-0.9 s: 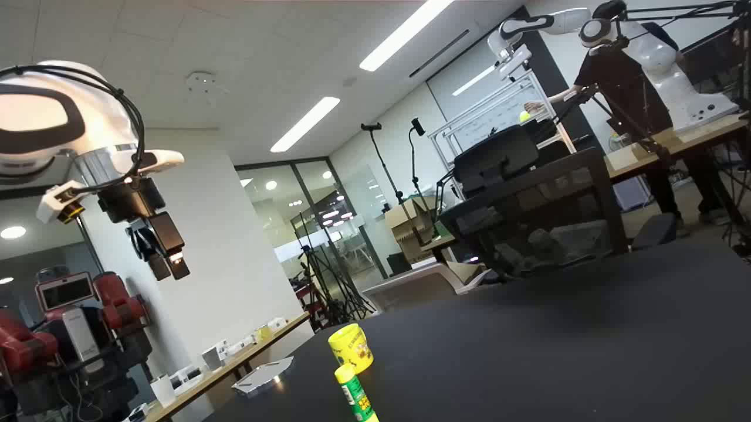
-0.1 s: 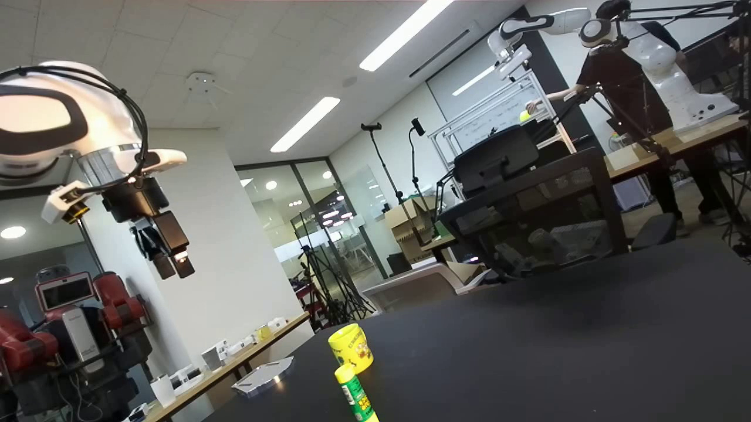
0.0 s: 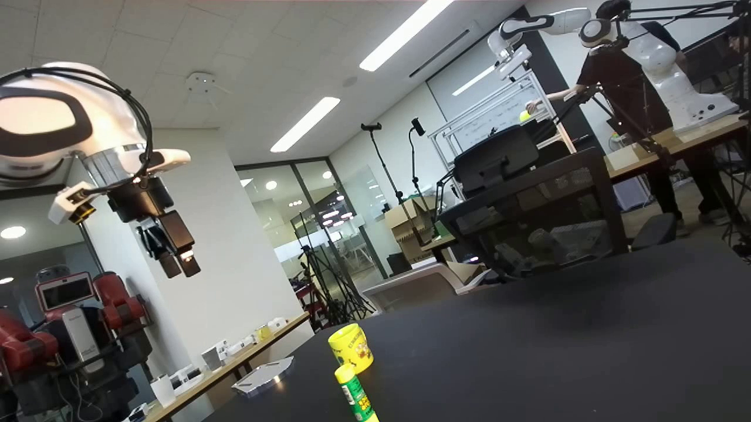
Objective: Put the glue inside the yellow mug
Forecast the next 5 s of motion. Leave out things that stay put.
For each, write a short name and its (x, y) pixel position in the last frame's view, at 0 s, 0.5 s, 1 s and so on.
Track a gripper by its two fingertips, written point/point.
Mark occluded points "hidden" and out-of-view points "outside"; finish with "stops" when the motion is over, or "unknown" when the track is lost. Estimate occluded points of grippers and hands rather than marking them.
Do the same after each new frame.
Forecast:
green and yellow glue stick: (358, 399) (358, 399) (358, 399) (358, 399) (358, 399) (358, 399) (358, 399) (358, 399) (360, 400) (353, 389) (341, 377)
gripper: (194, 273)/(177, 274) (268, 280)/(252, 281) (317, 312)/(305, 308) (330, 340)/(319, 329) (325, 363)/(314, 349) (332, 358)/(320, 343) (346, 372)/(333, 354) (357, 398)/(344, 379) (358, 406)/(352, 397) (351, 387)/(345, 380) (339, 373)/(333, 368)

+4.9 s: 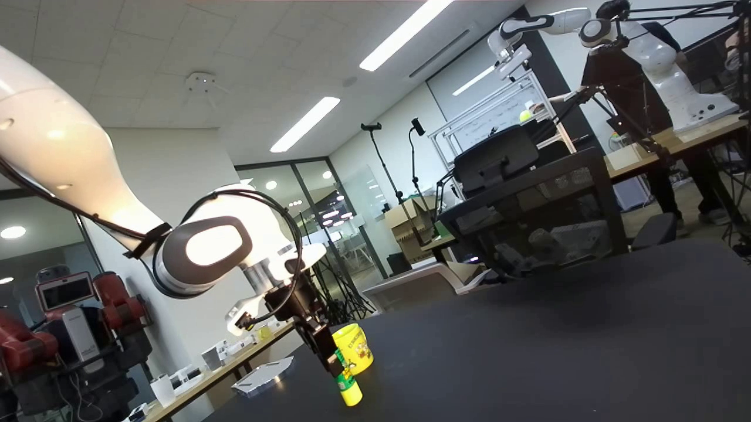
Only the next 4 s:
green and yellow glue stick: (341, 376) (341, 377) (335, 340) (327, 301) (329, 294) (337, 315) (344, 331) (348, 338) (351, 342)
gripper: (339, 373)/(333, 368) (339, 374)/(333, 369) (344, 324)/(337, 324) (326, 278)/(318, 280) (332, 289)/(325, 291) (340, 312)/(332, 314) (346, 324)/(339, 325) (354, 322)/(340, 324) (353, 307)/(331, 310)

